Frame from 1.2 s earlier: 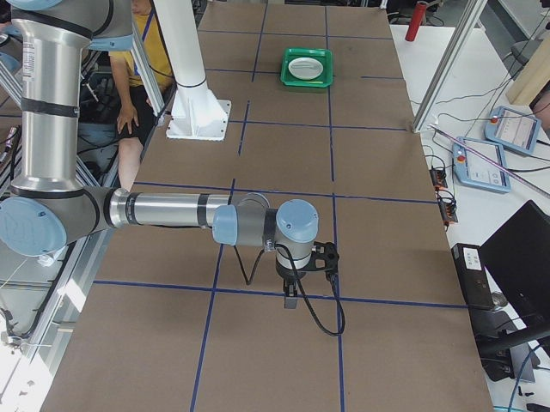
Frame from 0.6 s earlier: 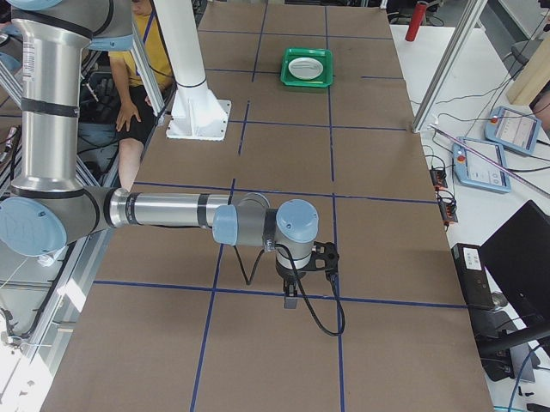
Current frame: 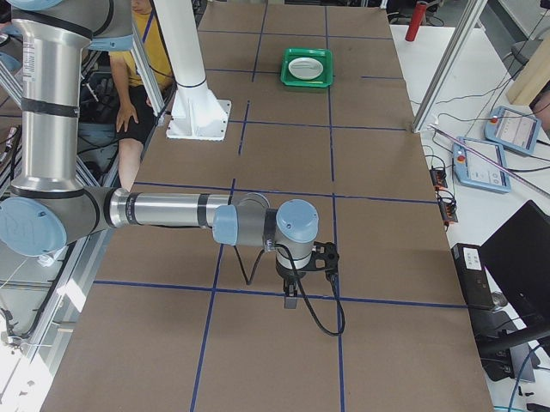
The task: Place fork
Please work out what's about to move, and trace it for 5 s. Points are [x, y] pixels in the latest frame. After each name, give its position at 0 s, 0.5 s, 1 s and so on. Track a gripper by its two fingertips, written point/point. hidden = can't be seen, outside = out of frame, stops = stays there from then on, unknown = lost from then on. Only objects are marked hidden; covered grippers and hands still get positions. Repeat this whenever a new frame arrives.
pale green plastic fork: [305, 67] [305, 67] [305, 67] [305, 67] [305, 67] [305, 67] [305, 66] [306, 63] [307, 60] [308, 57] [308, 54]
right gripper: outside [315, 33]/[315, 30] [313, 41]/[313, 37] [309, 54]/[309, 50] [306, 67]/[306, 64] [305, 68]/[305, 66] [305, 68]/[305, 66] [306, 64]/[306, 62] [307, 60]/[307, 59] [308, 57]/[308, 56] [309, 55]/[309, 53]

